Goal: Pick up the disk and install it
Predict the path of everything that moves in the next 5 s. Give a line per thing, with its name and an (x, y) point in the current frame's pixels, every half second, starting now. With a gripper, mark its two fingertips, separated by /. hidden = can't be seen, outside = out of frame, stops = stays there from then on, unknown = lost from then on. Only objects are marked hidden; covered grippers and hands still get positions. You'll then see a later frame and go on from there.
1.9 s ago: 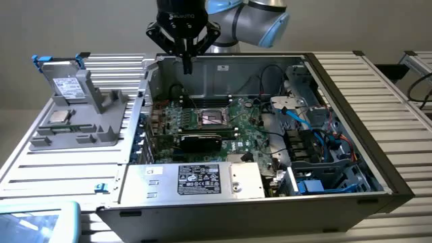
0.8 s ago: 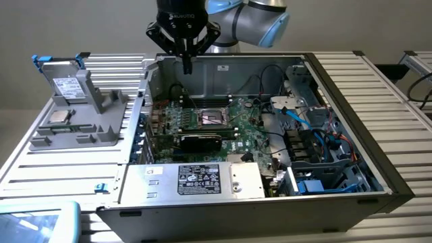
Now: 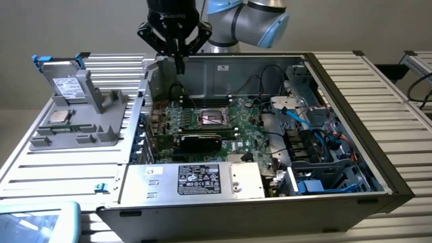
gripper: (183, 72)/(182, 72) (172, 72)/(171, 72) (160, 72)/(160, 72) (149, 72)/(149, 72) (138, 72)/(138, 72) (127, 72)/(127, 72) (116, 71)/(116, 71) (105, 71)/(105, 71) (95, 70)/(95, 70) (89, 67)/(89, 67) (84, 64)/(84, 64)

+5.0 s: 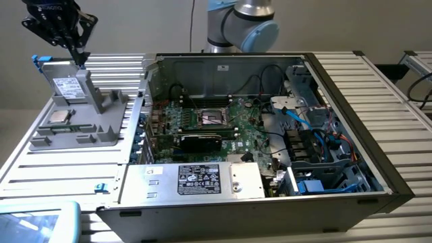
gripper: (84, 64)/(84, 64) (77, 61)/(77, 61) (70, 59)/(70, 59) (62, 57)/(62, 57) (55, 55)/(55, 55) (51, 52)/(51, 52) (51, 50)/(51, 50) (51, 49)/(51, 49) (49, 47)/(48, 47) (45, 45)/(45, 45) (42, 44)/(42, 44)

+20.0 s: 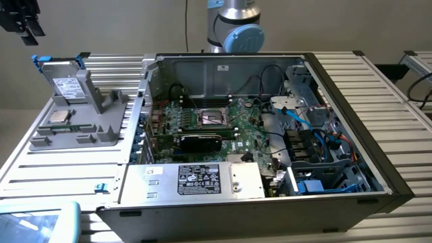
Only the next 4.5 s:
gripper: (41, 37)/(34, 46) (43, 40)/(37, 48) (43, 42)/(36, 51) (43, 44)/(36, 52) (44, 47)/(38, 55) (46, 49)/(38, 59) (47, 51)/(40, 61) (50, 53)/(43, 63) (52, 56)/(44, 66) (53, 59)/(46, 69)

